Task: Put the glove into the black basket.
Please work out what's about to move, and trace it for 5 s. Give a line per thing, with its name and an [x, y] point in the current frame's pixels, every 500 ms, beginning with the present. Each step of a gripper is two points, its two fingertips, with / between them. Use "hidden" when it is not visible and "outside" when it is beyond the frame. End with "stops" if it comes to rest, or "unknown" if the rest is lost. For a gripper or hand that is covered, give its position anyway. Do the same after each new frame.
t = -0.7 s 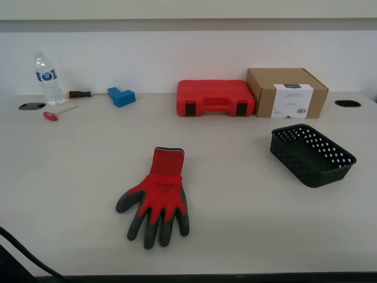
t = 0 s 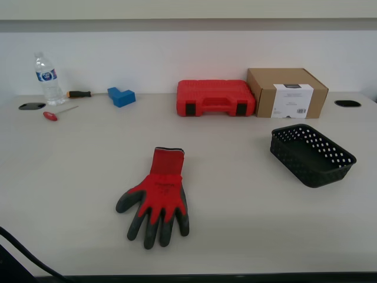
red and black glove: [159, 198] [159, 198] [159, 198] [159, 198] [159, 198] [159, 198] [159, 198] [159, 198] [160, 197] [199, 155] [244, 125]
robot's right gripper: outside outside outside [242, 48]/[242, 48] [175, 119]/[175, 119] [172, 168]/[172, 168] [171, 166]/[184, 160] [168, 178]/[184, 171] [169, 171]/[169, 171] [172, 122]/[172, 121] [258, 80]/[258, 80]

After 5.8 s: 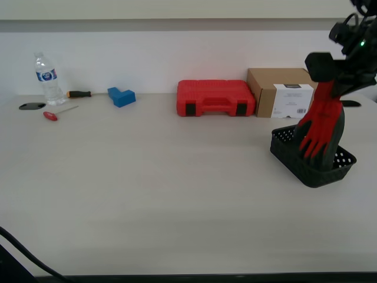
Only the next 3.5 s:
red and black glove: [321, 127] [323, 150] [328, 153] [325, 150] stops
robot's right gripper: [329, 97]/[330, 97] [306, 135]/[307, 135] [301, 143]/[312, 143] [302, 110]/[314, 110] stops

